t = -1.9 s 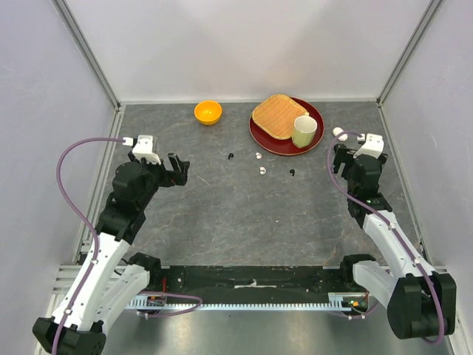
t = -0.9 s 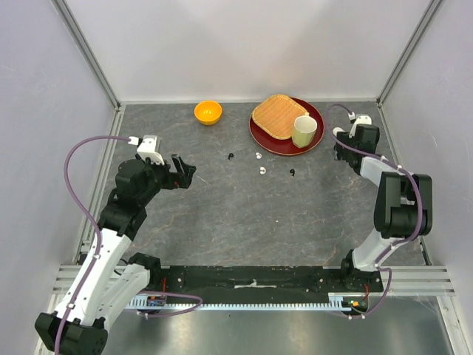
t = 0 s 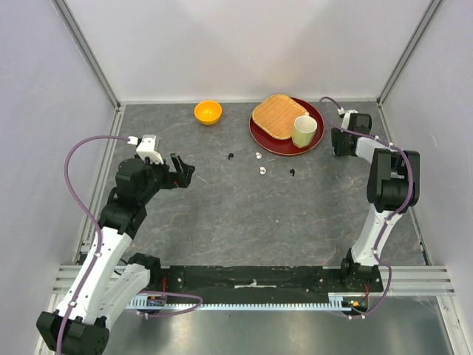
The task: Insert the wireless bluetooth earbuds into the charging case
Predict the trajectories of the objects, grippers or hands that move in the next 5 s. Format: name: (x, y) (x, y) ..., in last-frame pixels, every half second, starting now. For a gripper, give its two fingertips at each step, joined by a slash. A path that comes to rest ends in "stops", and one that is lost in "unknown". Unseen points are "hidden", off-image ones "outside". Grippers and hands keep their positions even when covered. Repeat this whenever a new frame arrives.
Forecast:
black charging case: (340, 150) (340, 151) (338, 155) (317, 161) (286, 170) (265, 182) (256, 186) (254, 185) (253, 184) (246, 177) (237, 171)
robot's left gripper: (170, 166)/(193, 166) (170, 166)/(193, 167) (177, 164)/(197, 164) (192, 171)/(210, 173) (213, 174)/(227, 175) (236, 178)/(249, 180) (244, 183)/(255, 184) (249, 186)/(255, 186) (252, 185)/(256, 185) (243, 175)/(247, 176) (234, 172)/(238, 174)
robot's right gripper: (335, 152)/(349, 151) (336, 152)/(347, 151) (335, 156)/(346, 155) (320, 162)/(330, 160) (280, 181)/(287, 173) (261, 192)/(266, 181) (251, 194)/(257, 182) (250, 194)/(255, 182) (250, 192)/(256, 181) (250, 193)/(264, 170) (267, 150)/(288, 145)

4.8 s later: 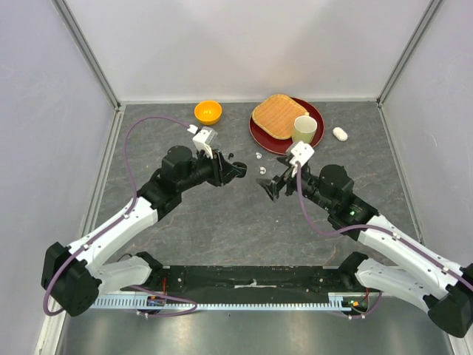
robot's left gripper: (237, 168)/(241, 170) (233, 170)/(236, 174) (233, 168)/(236, 173) (232, 171)/(235, 176) (232, 171)/(235, 176) (232, 173)/(235, 178) (233, 173)/(236, 179) (233, 173)/(238, 182) (236, 172)/(240, 180) stops
robot's right gripper: (258, 179)/(276, 159) (257, 153)/(266, 157) (240, 168)/(240, 178) (234, 168)/(230, 179) (234, 169)/(230, 180) (235, 169)/(232, 179) (236, 171)/(233, 178) (236, 171)/(233, 178) (236, 170)/(233, 178) (236, 170)/(233, 178) (239, 166)/(232, 179)

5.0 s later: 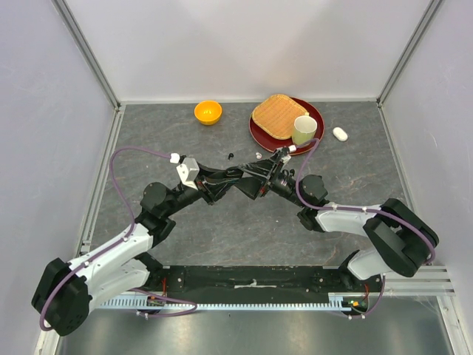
black charging case: (234, 173) (230, 166) (232, 140) (228, 154) (227, 168) (228, 174) (231, 178) (234, 181) stops
robot's left gripper: (236, 173)/(239, 178) (232, 169)/(235, 174) (233, 136)/(238, 139) (233, 162)/(236, 165) (230, 172)/(233, 176) (230, 177)/(233, 181) (234, 181)/(236, 185) (236, 184)/(238, 189) (236, 183)/(238, 188) (237, 179)/(239, 185) (238, 178)/(240, 184)
robot's right gripper: (238, 166)/(232, 180) (251, 152)/(256, 162) (310, 142)/(329, 156) (289, 168)/(314, 170) (285, 175)/(308, 171) (291, 181)/(312, 176) (270, 183)/(289, 177) (253, 184)/(268, 175) (241, 178)/(250, 179) (238, 170)/(240, 185) (239, 172)/(238, 188)

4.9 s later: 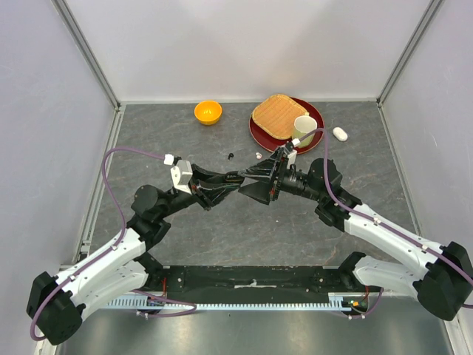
black charging case: (234, 177) (237, 179) (237, 178) (237, 177) (234, 176) (234, 177) (234, 178) (234, 181) (233, 184) (229, 187) (219, 192)
robot's left gripper: (237, 178)/(239, 183) (241, 179)/(243, 185) (241, 177)/(244, 182) (242, 177)/(244, 182) (238, 176)/(241, 182) (236, 178)/(238, 183) (238, 180)/(240, 185) (238, 181)/(241, 186) (238, 187)/(240, 192) (233, 191)/(236, 197) (224, 197)/(226, 203)
robot's right gripper: (239, 173)/(239, 189) (238, 173)/(237, 186) (238, 173)/(237, 183) (238, 173)/(238, 182) (237, 170)/(245, 182) (241, 183)/(256, 184) (239, 183)/(255, 185) (239, 181)/(254, 184) (237, 178)/(251, 181) (241, 171)/(254, 175) (276, 158)/(293, 168)

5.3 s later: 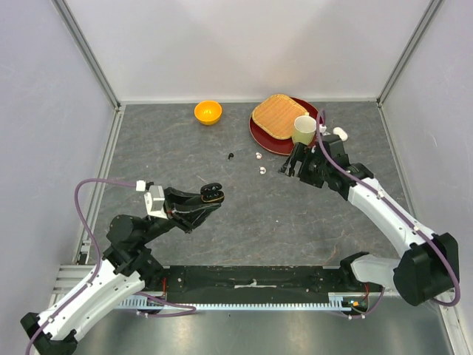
black earbud: (292, 172) hidden (292, 172) (292, 172) (292, 172) (292, 172) (292, 172) (292, 172) (292, 172) (284, 169) (275, 166)
robot's right gripper: (281, 171)/(301, 179) (289, 173)/(305, 175) (289, 167)/(300, 169) (290, 171)/(299, 171) (291, 171)/(299, 172) (291, 171)/(298, 171) (291, 170)/(297, 171) (291, 170)/(297, 171) (292, 170)/(295, 170) (294, 154)/(298, 154) (284, 152)/(288, 152)

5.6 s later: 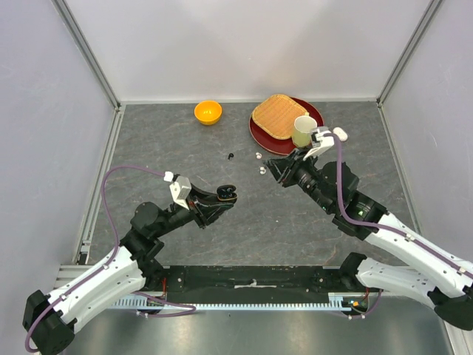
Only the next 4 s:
black charging case: (227, 193) (228, 191) (227, 191) (227, 190) (226, 189) (225, 188) (224, 185) (223, 182) (222, 181)
black earbud: (265, 163) (244, 178) (236, 183) (231, 186) (231, 186) (231, 187) hidden hidden hidden
robot's left gripper: (230, 198)/(233, 203) (232, 196)/(234, 201) (231, 196)/(234, 201) (231, 195)/(234, 199) (230, 194)/(232, 199) (228, 192)/(231, 197) (227, 189)/(230, 193) (225, 185)/(228, 190) (224, 184)/(227, 189)
robot's right gripper: (265, 159)/(268, 158) (242, 176)/(245, 175) (234, 183)/(237, 181) (232, 183)/(235, 181) (231, 186)/(234, 184) (232, 185)/(235, 184) (230, 186)/(233, 185) (219, 193)/(235, 185) (231, 166)/(250, 165)

